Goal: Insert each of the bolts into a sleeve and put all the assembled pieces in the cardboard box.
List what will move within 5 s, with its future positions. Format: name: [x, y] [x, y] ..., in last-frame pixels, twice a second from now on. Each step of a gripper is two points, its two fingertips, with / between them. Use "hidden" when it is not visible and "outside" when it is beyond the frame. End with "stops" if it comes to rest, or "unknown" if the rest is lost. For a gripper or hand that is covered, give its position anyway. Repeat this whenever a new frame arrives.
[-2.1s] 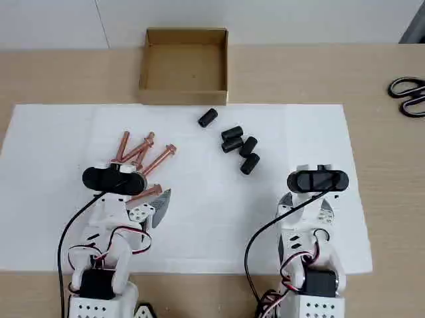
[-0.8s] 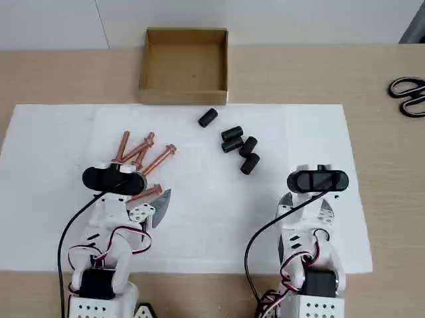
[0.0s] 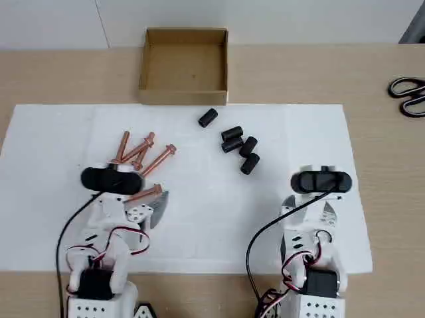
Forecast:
black sleeve: [250, 164] [250, 164] [250, 164] [250, 164] [250, 164] [252, 165] [256, 166] [260, 167] [266, 172] stops
left gripper: [124, 184]/[168, 191] [94, 180]/[141, 180] [88, 180]/[136, 182] [83, 177]/[132, 174] [84, 171]/[133, 170] [84, 171]/[133, 170] [91, 170]/[137, 174] [102, 169]/[144, 181] [127, 157]/[160, 178] [139, 152]/[164, 169] [146, 148]/[164, 158]
right gripper: [293, 195]/[327, 201] [313, 183]/[354, 194] [305, 174]/[342, 182] [286, 149]/[319, 156] [242, 147]/[270, 156] [243, 156]/[267, 164] [248, 161]/[267, 165] [253, 165]/[268, 165] [259, 171]/[273, 168] stops

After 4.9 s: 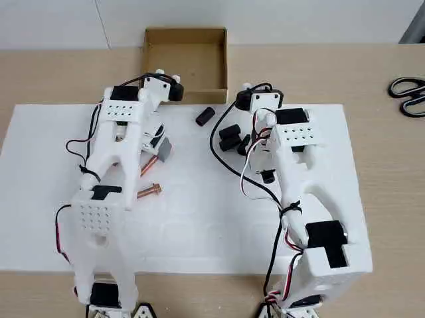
copper bolt: [153, 160] [154, 149] [154, 138] [155, 128] [151, 97] [134, 96] [144, 121] [176, 135] [209, 148] [207, 155] [209, 152]
black sleeve: [267, 173] hidden hidden hidden hidden [232, 184] [226, 185] [225, 186] [225, 187] stops
left gripper: [145, 150]/[164, 161] [147, 139]/[163, 148] [149, 129]/[162, 136] [151, 118]/[161, 123] [146, 91]/[158, 95] [127, 91]/[145, 89] [137, 117]/[155, 113] [169, 130]/[186, 128] [201, 142]/[218, 142] [200, 148]/[216, 147] [202, 145]/[219, 144]
right gripper: [260, 172]/[274, 169] [266, 166]/[280, 163] [272, 160]/[287, 157] [278, 154]/[294, 151] [250, 154]/[264, 148] [226, 184]/[240, 178] [218, 185]/[233, 179] [217, 188]/[230, 178] [216, 191]/[228, 178] stops

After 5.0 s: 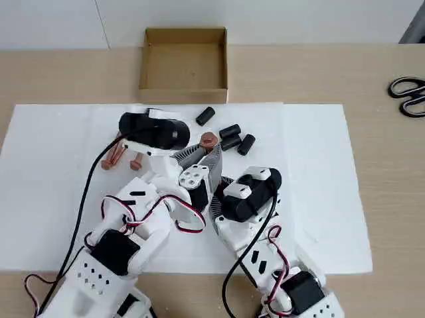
copper bolt: [209, 152] [209, 154] [209, 168] [212, 180] [216, 185] [212, 122] [210, 61] [209, 65] [210, 69] [212, 74] [213, 76]
black sleeve: [222, 188] [222, 188] [220, 188] [216, 187] [218, 187] [213, 126] [210, 64] [209, 67] [210, 71] [211, 76] [212, 78]
left gripper: [202, 145]/[219, 144] [201, 147]/[218, 146] [203, 164]/[218, 163] [206, 175]/[221, 177] [175, 167]/[224, 182] [112, 170]/[164, 178] [88, 178]/[141, 183] stops
right gripper: [214, 193]/[226, 178] [214, 193]/[226, 178] [214, 194]/[226, 180] [211, 193]/[224, 180] [213, 192]/[226, 178] [206, 130]/[220, 120] [203, 64]/[218, 59] [199, 64]/[218, 60] [202, 67]/[229, 62] [230, 84]/[256, 85] [241, 111]/[264, 117]

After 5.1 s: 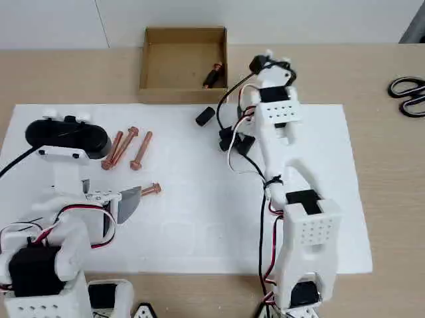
black sleeve: [246, 144] [246, 144] [244, 145] [244, 146] [244, 146] [243, 150] [247, 150] [265, 141] [289, 135] hidden hidden
black sleeve: [230, 132] [228, 133] [222, 120] [222, 120] [221, 121] [221, 122] [223, 123] [225, 125] stops
black sleeve: [230, 143] [230, 143] [222, 134] [222, 136] stops
left gripper: [89, 180]/[141, 186] [89, 180]/[141, 187] [89, 180]/[141, 187] [90, 180]/[141, 188] [90, 180]/[141, 188] [90, 180]/[141, 188] [90, 180]/[141, 189] [97, 181]/[139, 195] [122, 177]/[141, 201] [133, 182]/[146, 201] [139, 186]/[146, 199]
right gripper: [240, 118]/[263, 125] [233, 129]/[258, 136] [233, 133]/[258, 141] [233, 134]/[258, 142] [233, 135]/[256, 143] [235, 143]/[253, 146] [239, 145]/[254, 145] [258, 138]/[272, 138] [281, 133]/[296, 133] stops

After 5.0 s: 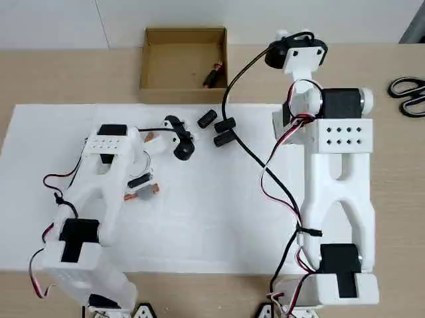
copper bolt: [136, 195] hidden hidden hidden [167, 121] [218, 123] [232, 128] [235, 132] [237, 136] [234, 147] [235, 161]
black sleeve: hidden hidden hidden [274, 157] [263, 162] [246, 171] [240, 174] [240, 175] stops
left gripper: [139, 186]/[146, 199] [144, 177]/[149, 186] [124, 135]/[130, 142] [127, 147]/[138, 152] [163, 117]/[178, 119] [212, 115]/[231, 115] [225, 119]/[243, 120] [228, 123]/[246, 124] [231, 126]/[248, 129] [228, 138]/[244, 141] [225, 153]/[246, 160]
right gripper: [283, 134]/[298, 134] [283, 134]/[298, 134] [276, 134]/[292, 134] [265, 160]/[282, 154] [254, 163]/[271, 158] [238, 174]/[254, 166] [233, 179]/[248, 169] [233, 180]/[247, 170] stops

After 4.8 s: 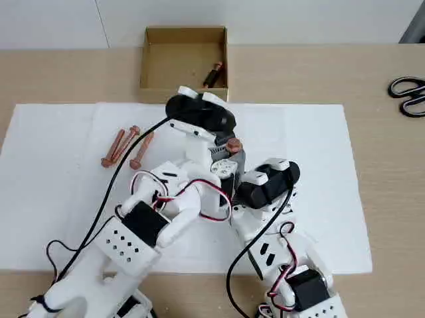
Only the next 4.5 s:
copper bolt: [234, 155] [238, 170] [250, 163] [227, 93] [215, 71] [207, 66] [199, 71] [204, 73] stops
black sleeve: [237, 177] [239, 176] [250, 168] [228, 97] [216, 74] [208, 66] [199, 68] [205, 68] stops
left gripper: [227, 147]/[243, 150] [222, 161]/[250, 175] [136, 145]/[192, 158] [104, 151]/[166, 161] [77, 157]/[139, 161] [47, 161]/[108, 158] [41, 162]/[102, 158] [44, 167]/[106, 166] [47, 170]/[108, 171] [49, 172]/[109, 175]
right gripper: [230, 182]/[244, 172] [231, 181]/[246, 171] [241, 169]/[258, 163] [220, 98]/[236, 93] [207, 73]/[228, 67] [199, 62]/[225, 56] [205, 73]/[235, 73] [198, 98]/[226, 105] [196, 110]/[222, 119] [196, 118]/[221, 128]

